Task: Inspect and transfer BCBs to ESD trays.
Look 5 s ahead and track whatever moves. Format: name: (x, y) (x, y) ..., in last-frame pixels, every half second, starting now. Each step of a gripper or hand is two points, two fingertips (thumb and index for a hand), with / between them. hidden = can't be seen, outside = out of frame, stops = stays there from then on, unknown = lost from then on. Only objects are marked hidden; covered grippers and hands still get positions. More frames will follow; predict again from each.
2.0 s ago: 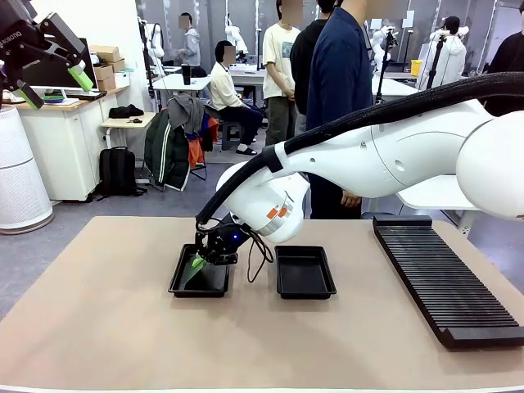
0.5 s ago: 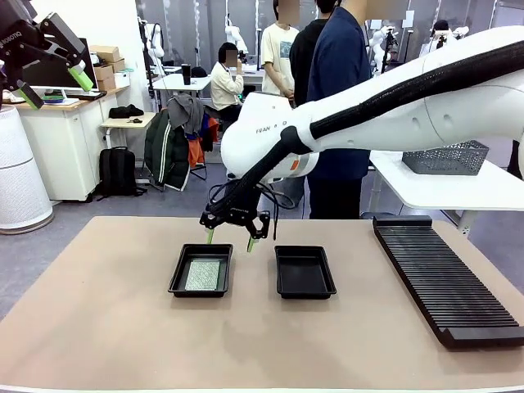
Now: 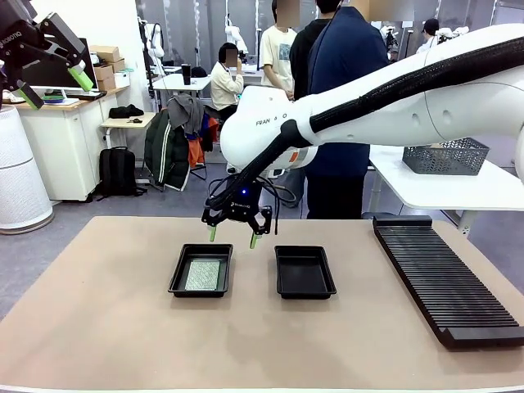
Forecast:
hand on the left: (442, 148)/(447, 153) (446, 147)/(452, 151) outside outside outside outside outside outside outside (423, 108)/(425, 115) outside
robot's left gripper: (88, 89)/(43, 105) (88, 89)/(43, 105) (88, 89)/(43, 105) (88, 89)/(43, 105) (88, 89)/(43, 106) (112, 130)/(68, 143) (157, 181)/(116, 188) (178, 220)/(141, 223) (184, 251)/(149, 250) (187, 268)/(154, 264) (187, 278)/(153, 273)
robot's right gripper: (251, 245)/(214, 238) (250, 245)/(214, 238) (250, 245)/(214, 238) (250, 245)/(214, 238) (250, 245)/(214, 238) (265, 225)/(227, 217) (284, 218)/(246, 205) (286, 223)/(250, 206) stops

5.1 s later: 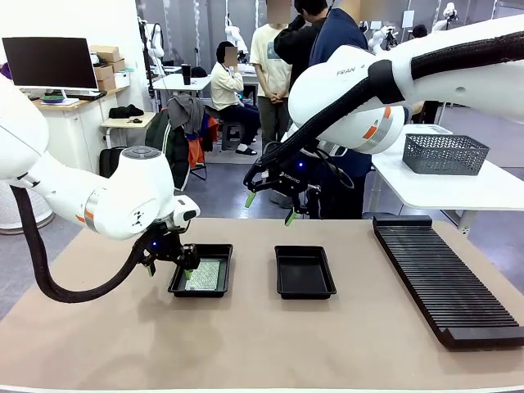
green circuit board: (203, 275) (203, 275) (203, 275) (203, 275) (203, 275) (201, 274) (201, 274) (201, 274) (201, 271) (196, 259) (158, 250)
black plastic tray: (201, 270) (201, 270) (201, 270) (201, 270) (201, 270) (200, 271) (198, 271) (198, 271) (200, 267) (192, 254) (154, 244)
hand on the left: outside outside outside (416, 125)/(419, 132) (333, 178)/(331, 188) (323, 178)/(319, 186) (364, 162)/(362, 171) (435, 130)/(436, 138) (441, 149)/(447, 154) (443, 142)/(449, 149) (449, 114)/(453, 122)
robot's left gripper: (187, 278)/(154, 273) (191, 277)/(159, 274) (190, 274)/(163, 273) (186, 275)/(166, 274) (183, 275)/(171, 274) (178, 275)/(173, 275) (177, 274)/(176, 274) (177, 274)/(175, 274) (180, 270)/(179, 270) (176, 257)/(175, 258) (137, 249)/(135, 249)

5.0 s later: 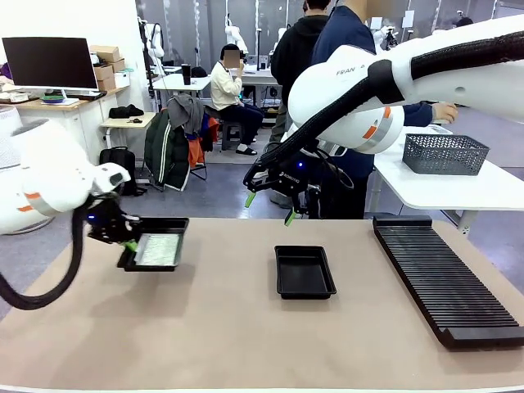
green circuit board: (158, 250) (126, 259) (111, 267) (108, 273) (107, 275) stops
black plastic tray: (154, 244) (122, 253) (106, 261) (103, 267) (102, 269) (100, 271) stops
green circuit board: (440, 120) hidden hidden hidden hidden hidden (426, 107) (423, 111) hidden hidden hidden
hand on the left: (449, 114)/(453, 122) (440, 107)/(443, 112) outside outside outside outside outside outside (417, 110)/(418, 118) (421, 110)/(420, 120) (423, 111)/(423, 120)
robot's left gripper: (137, 249)/(135, 249) (94, 256)/(93, 256) (83, 263)/(82, 263) (79, 271)/(78, 271) (86, 271)/(61, 273) (77, 257)/(47, 255) (82, 231)/(46, 226) (83, 225)/(46, 220) stops

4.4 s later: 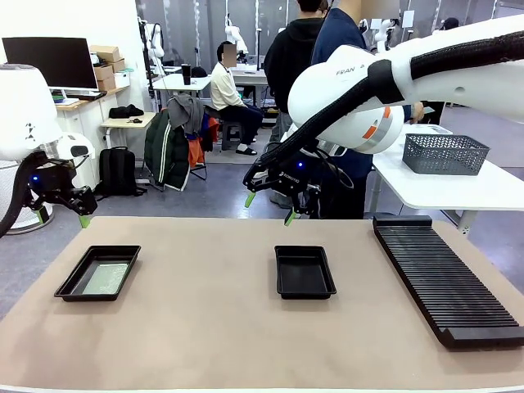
green circuit board: hidden hidden hidden hidden hidden hidden hidden hidden hidden (418, 160) (433, 212)
hand on the left: (421, 110)/(419, 120) (423, 110)/(422, 120) (425, 111)/(425, 120) (422, 107)/(426, 108) (420, 106)/(426, 103) (420, 107)/(426, 105) (419, 108)/(426, 107) outside outside (283, 196)/(283, 204) (277, 194)/(276, 201)
hand on the right: outside outside outside outside outside outside outside outside outside (423, 152)/(427, 160) (436, 200)/(440, 208)

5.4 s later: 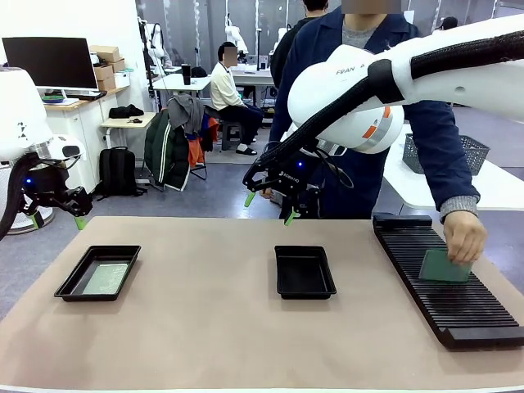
hand on the left: (271, 192)/(269, 198) (270, 192)/(269, 199) (264, 208)/(260, 215) (287, 213)/(282, 221) (339, 196)/(335, 205) (401, 128)/(402, 136) (438, 137)/(444, 141) (439, 150)/(446, 154) (441, 149)/(448, 154) (447, 113)/(452, 121) (441, 97)/(445, 106)
hand on the right: (449, 251)/(451, 260) (454, 252)/(467, 267) (399, 192)/(407, 198) outside outside outside outside outside outside outside outside
robot's right gripper: (284, 222)/(248, 204) (284, 222)/(248, 204) (284, 222)/(248, 204) (295, 218)/(258, 202) (373, 192)/(336, 184) (451, 150)/(437, 163) (486, 140)/(499, 160) (510, 133)/outside (507, 135)/outside (497, 144)/(521, 165) (464, 182)/(486, 205)

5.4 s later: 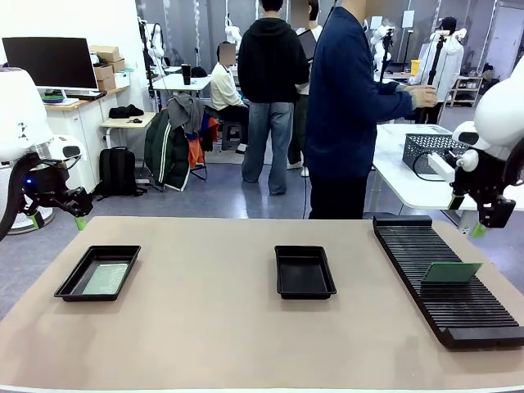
hand on the left: (433, 90)/(436, 100) (403, 125)/(406, 132) (394, 133)/(398, 140) (403, 121)/(406, 128) (416, 106)/(419, 113) (424, 106)/(426, 112) (431, 104)/(429, 114) (431, 106)/(428, 115) (431, 108)/(429, 117) (430, 105)/(428, 114) (429, 101)/(426, 110)
hand on the right: (424, 89)/(435, 88) (420, 111)/(441, 95) (420, 114)/(442, 99) (421, 111)/(439, 100) (421, 106)/(431, 103) (418, 103)/(425, 106) (420, 99)/(429, 103) (420, 100)/(429, 103) outside outside outside
robot's right gripper: (454, 209)/(475, 235) (451, 231)/(472, 259) (450, 248)/(470, 277) (452, 256)/(471, 286) (450, 256)/(469, 285) (450, 257)/(468, 285) (451, 261)/(466, 286) (450, 263)/(463, 283) (450, 264)/(460, 280) (452, 266)/(459, 278) (453, 268)/(457, 275)

